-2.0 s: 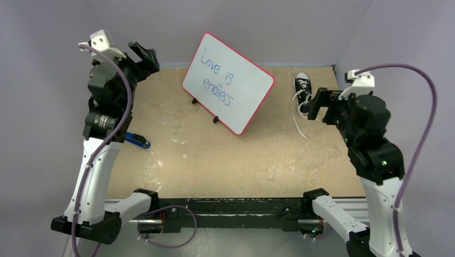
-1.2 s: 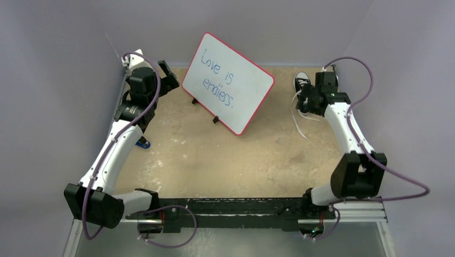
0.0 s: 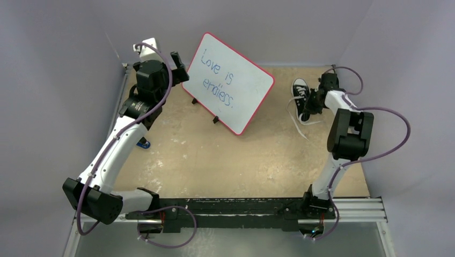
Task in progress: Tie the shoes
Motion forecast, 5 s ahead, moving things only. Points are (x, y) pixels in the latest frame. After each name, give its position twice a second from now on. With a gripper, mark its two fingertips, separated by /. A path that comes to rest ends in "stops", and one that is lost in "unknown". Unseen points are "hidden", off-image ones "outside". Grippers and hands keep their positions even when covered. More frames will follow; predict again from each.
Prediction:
black sneaker with white laces: (301, 101) (288, 133) (272, 152) (272, 153) (272, 154) (271, 155) (265, 156) stops
robot's left gripper: (159, 71)/(183, 65) (169, 86)/(191, 79) (187, 128)/(204, 119) (236, 156)/(248, 158) (244, 156)/(253, 160) (249, 154)/(249, 154) (237, 154)/(238, 154) (245, 159)/(246, 159) (248, 161)/(249, 161) (245, 155)/(246, 155) (244, 153)/(245, 153)
robot's right gripper: (304, 112)/(305, 112) (286, 146)/(287, 146) (271, 168)/(271, 168) (267, 169)/(268, 169) (268, 169)/(269, 170) (268, 169)/(269, 170) (256, 170)/(261, 171) (263, 162)/(273, 165) (268, 164)/(274, 166) (286, 153)/(286, 154) (279, 147)/(294, 150)

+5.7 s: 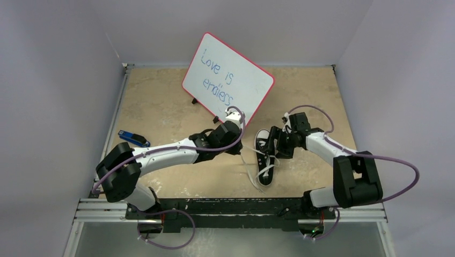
black sneaker with white laces: (264, 158) (255, 156) stops
robot's left gripper: (241, 145)/(241, 145) (236, 140)/(237, 141) (234, 147)/(234, 147) (234, 148)/(235, 148) (234, 147)/(234, 148) (231, 147)/(232, 147) (233, 149)/(234, 149) (244, 160)/(245, 160) (242, 163)/(243, 163) (241, 157)/(241, 157) (247, 153)/(247, 153)
robot's right gripper: (261, 151)/(274, 156) (256, 146)/(270, 148) (250, 169)/(259, 168) (251, 166)/(262, 166) (256, 165)/(257, 165) (239, 162)/(239, 162) (244, 139)/(244, 139) (236, 135)/(236, 135) (231, 131)/(231, 131) (230, 140)/(242, 143) (261, 151)/(269, 154)

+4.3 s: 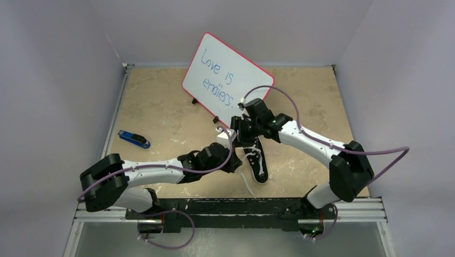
robot's left gripper: (241, 161)/(241, 161) (245, 153)/(246, 153) (242, 152)/(243, 153) (245, 148)/(245, 148) (246, 147)/(246, 147) (247, 145)/(248, 145) (248, 143)/(249, 143) (248, 140)/(248, 140) (248, 137)/(249, 137) (248, 138)/(248, 138) (245, 139)/(246, 139)
robot's right gripper: (224, 145)/(233, 146) (256, 138)/(268, 143) (261, 158)/(266, 160) (252, 162)/(259, 165) (256, 150)/(259, 150) (241, 158)/(246, 156) (237, 158)/(241, 157) (250, 147)/(250, 147) (262, 135)/(271, 133) (259, 148)/(265, 149) (257, 148)/(257, 148)

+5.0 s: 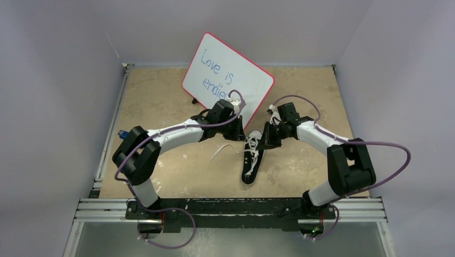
robot's left gripper: (245, 139)/(246, 139) (237, 138)/(247, 143) (254, 140)/(260, 145) (256, 148)/(260, 154) (250, 149)/(254, 154) (252, 150)/(253, 151) (254, 150)/(254, 150) (255, 150)/(256, 151) (255, 150)/(256, 151) (259, 140)/(259, 141) (257, 156)/(261, 160)
robot's right gripper: (257, 148)/(257, 148) (263, 136)/(263, 136) (263, 138)/(263, 138) (263, 136)/(263, 136) (261, 136)/(261, 136) (259, 137)/(259, 137) (257, 134)/(257, 134) (254, 147)/(254, 147) (254, 154)/(254, 154) stops

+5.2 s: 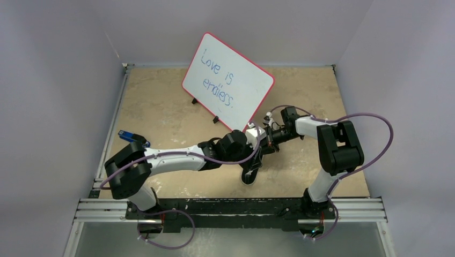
robot's left gripper: (259, 162)/(262, 165) (253, 159)/(258, 162) (253, 157)/(256, 159) (255, 156)/(255, 157) (254, 158)/(254, 158) stops
robot's right gripper: (253, 154)/(253, 154) (253, 154)/(253, 154) (253, 154)/(253, 154) (253, 153)/(253, 153) (260, 141)/(266, 143) (259, 157)/(268, 161) (251, 139)/(259, 145) (259, 149)/(269, 154) (262, 152)/(263, 152) (262, 151)/(262, 151) (261, 147)/(262, 147)

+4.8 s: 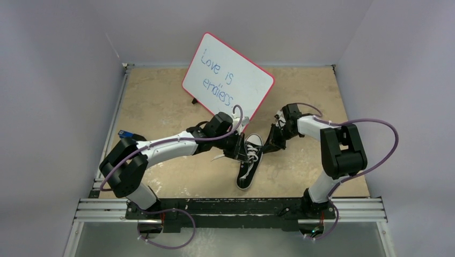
robot's left gripper: (249, 161)/(249, 161) (259, 147)/(259, 147) (256, 137)/(256, 137) (255, 139)/(256, 139) (233, 142)/(240, 145) (223, 151)/(229, 158) (233, 150)/(239, 158) (230, 152)/(231, 153) (223, 148)/(224, 148) (209, 147)/(210, 147) (193, 154)/(194, 154)
robot's right gripper: (262, 151)/(262, 151) (262, 134)/(270, 135) (254, 152)/(260, 149) (248, 142)/(253, 139) (250, 142)/(250, 142) (251, 144)/(251, 144) (251, 145)/(251, 145) (259, 142)/(259, 142) (279, 150)/(279, 150) (300, 156)/(300, 156) (304, 157)/(304, 157)

